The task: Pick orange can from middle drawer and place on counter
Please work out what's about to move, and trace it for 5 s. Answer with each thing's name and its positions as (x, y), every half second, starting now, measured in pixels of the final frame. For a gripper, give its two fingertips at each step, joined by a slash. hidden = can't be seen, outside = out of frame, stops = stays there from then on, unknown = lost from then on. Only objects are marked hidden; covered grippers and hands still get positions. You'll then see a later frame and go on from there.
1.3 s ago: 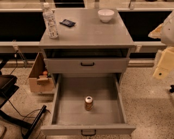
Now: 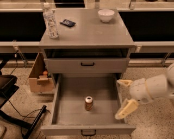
orange can: (89, 103) (89, 103) (89, 103) (89, 103) (89, 103) (89, 103) (88, 102) (89, 101) (97, 97) (110, 87) (122, 73)
robot gripper: (117, 81)/(116, 117) (114, 84)/(108, 116) (110, 87)/(100, 114) (107, 88)/(97, 115) (100, 89)/(92, 114) (94, 90)/(87, 112) (89, 93)/(84, 109) (88, 95)/(85, 105) (96, 91)/(92, 100) (109, 81)/(104, 89) (121, 68)/(116, 74)

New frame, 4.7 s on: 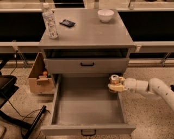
orange can: (114, 84) (125, 65) (132, 41) (123, 24) (110, 20) (101, 25) (101, 25) (100, 26) stops
robot gripper: (113, 78)/(108, 86) (123, 60)/(118, 66) (130, 36)/(125, 41) (122, 19)/(116, 23) (108, 15)/(103, 18) (99, 20)/(94, 24) (99, 21)/(94, 24) (100, 20)/(93, 25) (101, 18)/(91, 27) (111, 17)/(100, 28) (129, 15)/(117, 28)

